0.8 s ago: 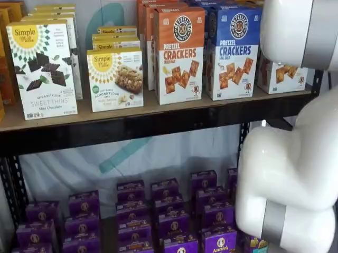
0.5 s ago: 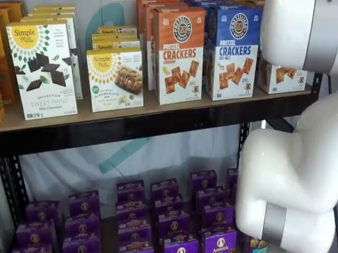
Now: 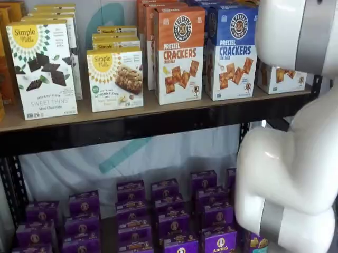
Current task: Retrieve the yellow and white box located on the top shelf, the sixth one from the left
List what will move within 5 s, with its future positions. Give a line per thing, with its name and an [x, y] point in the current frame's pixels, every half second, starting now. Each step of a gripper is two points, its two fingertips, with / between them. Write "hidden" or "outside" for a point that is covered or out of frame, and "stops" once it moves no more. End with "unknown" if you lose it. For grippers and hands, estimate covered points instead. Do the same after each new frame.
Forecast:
robot gripper: [277, 45]/[327, 45] [272, 45]/[322, 45] [272, 42]/[320, 42] [274, 37]/[320, 37] [275, 34]/[319, 34] [276, 33]/[318, 33] [277, 32]/[317, 32] stops

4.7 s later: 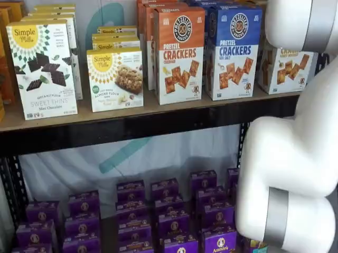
yellow and white pretzel cracker box: [290, 49] [291, 49] [291, 49] [291, 49] [292, 47] [293, 47] [298, 51] [303, 58] [305, 67] [298, 77] [290, 85]
robot gripper: [279, 31]/[317, 31] [279, 31]/[317, 31] [279, 31]/[317, 31] [279, 30]/[317, 30] [280, 30]/[318, 30] [280, 29]/[318, 29] [285, 32]/[325, 32] [288, 38]/[331, 38] [289, 45]/[335, 45] [282, 54]/[331, 54] [274, 61]/[326, 61]

